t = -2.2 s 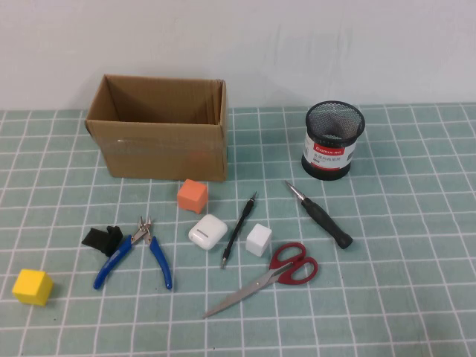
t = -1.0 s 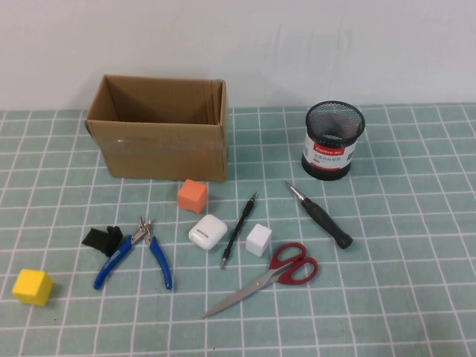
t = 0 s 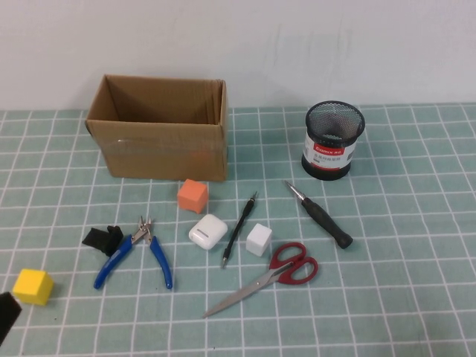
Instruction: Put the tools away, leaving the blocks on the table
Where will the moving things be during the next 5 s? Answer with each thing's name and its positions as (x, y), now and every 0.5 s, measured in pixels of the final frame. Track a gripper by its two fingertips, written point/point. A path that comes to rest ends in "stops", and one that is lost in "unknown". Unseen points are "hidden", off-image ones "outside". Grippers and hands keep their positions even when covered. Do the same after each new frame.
blue-handled pliers: (135, 253) (135, 253) (135, 253) (135, 253) (135, 253) (135, 253) (136, 253) (139, 255) (141, 258) (152, 232) (134, 109)
robot's left gripper: (8, 302)/(8, 302) (53, 282)/(53, 282) (145, 284)/(145, 284) (123, 262)/(125, 263) (118, 255)/(120, 256) (108, 248)/(110, 249) (107, 250)/(124, 260) (111, 258)/(125, 266) (119, 265)/(124, 267) (137, 250)/(142, 253) (95, 78)/(101, 83)

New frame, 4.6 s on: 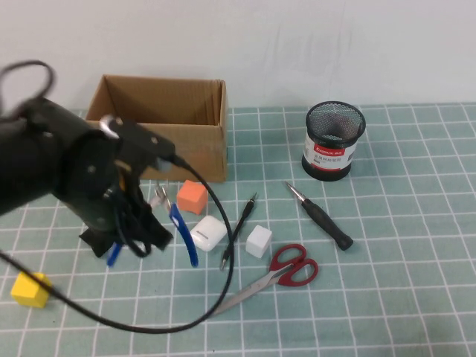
blue-handled pliers: (154, 226) (129, 80) (128, 48) (136, 75) (141, 100) (144, 98) (147, 96) hidden hidden hidden hidden
robot's left gripper: (131, 232)/(136, 235) (93, 37)/(98, 43) (135, 12)/(136, 19) (143, 29)/(142, 35) (150, 64)/(148, 69) (150, 64)/(149, 69) (148, 58)/(146, 76) (129, 25)/(133, 47) (184, 139)/(196, 153) (251, 248)/(269, 268) (263, 271)/(282, 294)

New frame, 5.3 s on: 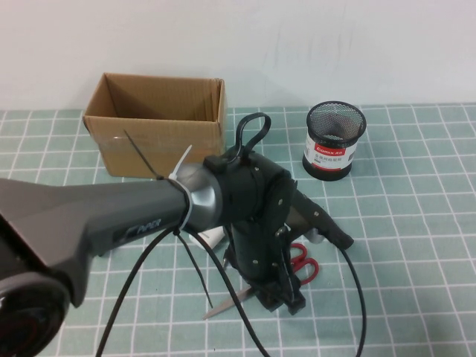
red-handled scissors: (271, 277) (270, 277) (269, 277) (271, 281) (251, 221) (167, 109) (152, 83) (162, 91) hidden hidden hidden
robot's left gripper: (260, 282)/(277, 304) (248, 281)/(262, 303) (251, 285)/(256, 294) (252, 289)/(255, 294) (223, 235)/(226, 241) (135, 87)/(135, 94) (131, 86)/(131, 92) (146, 91)/(146, 97) (150, 89)/(150, 98) (148, 85)/(150, 103) (109, 96)/(109, 97)

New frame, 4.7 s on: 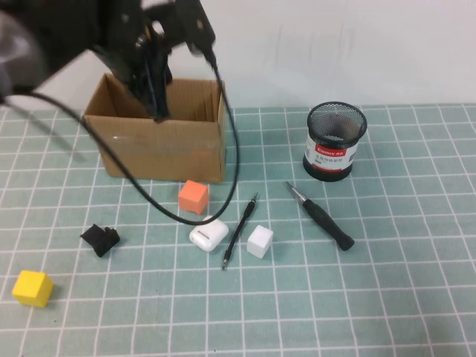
robot's left gripper: (153, 77)/(157, 85) (60, 143)/(61, 143) (41, 228)/(42, 229) (46, 228)/(46, 228) outside outside outside stops
robot's right gripper: outside outside outside outside outside outside outside outside outside outside (450, 220)/(450, 220)

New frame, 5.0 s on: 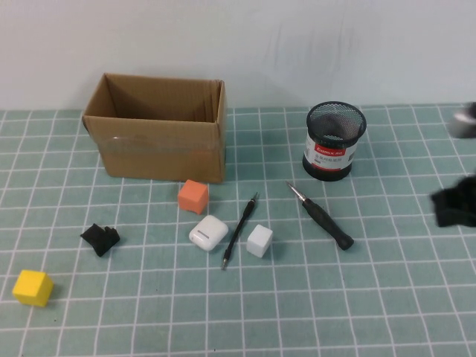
thick black-handled screwdriver: (323, 218) (323, 218) (323, 218) (323, 218) (323, 218) (324, 219) (335, 203) (358, 156) (376, 97) (371, 68) (336, 86)
robot's right gripper: (450, 220)/(450, 220) (334, 203)/(335, 203) (317, 221)/(336, 208) (316, 216)/(331, 204) (315, 221)/(329, 210) (317, 226)/(329, 216) (326, 225)/(333, 220) (350, 159)/(359, 153) (387, 100)/(399, 97) (349, 57)/(360, 54) (328, 91)/(338, 88)

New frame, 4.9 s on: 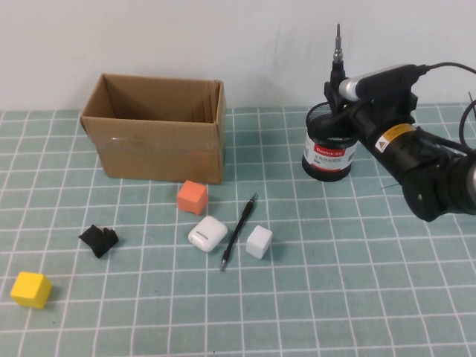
thick black-handled screwdriver: (337, 82) (332, 100) (327, 119) (323, 134) (323, 134) hidden hidden hidden (323, 134) stops
thin black precision screwdriver: (239, 230) (239, 230) (239, 230) (239, 230) (239, 230) (239, 230) (242, 230) (266, 209) (311, 163) (373, 94) (358, 102)
white cube: (259, 240) (259, 240) (259, 240) (259, 240) (259, 240) (259, 240) (259, 240) (276, 235) (300, 228) stops
robot's right gripper: (329, 88)/(339, 85) (328, 95)/(338, 92) (329, 106)/(349, 101) (364, 78)/(367, 77) (267, 187)/(268, 187) (237, 198)/(257, 198) (241, 210)/(260, 209) (254, 211)/(257, 211) (296, 127)/(299, 126) (378, 51)/(381, 51) (355, 45)/(358, 45)

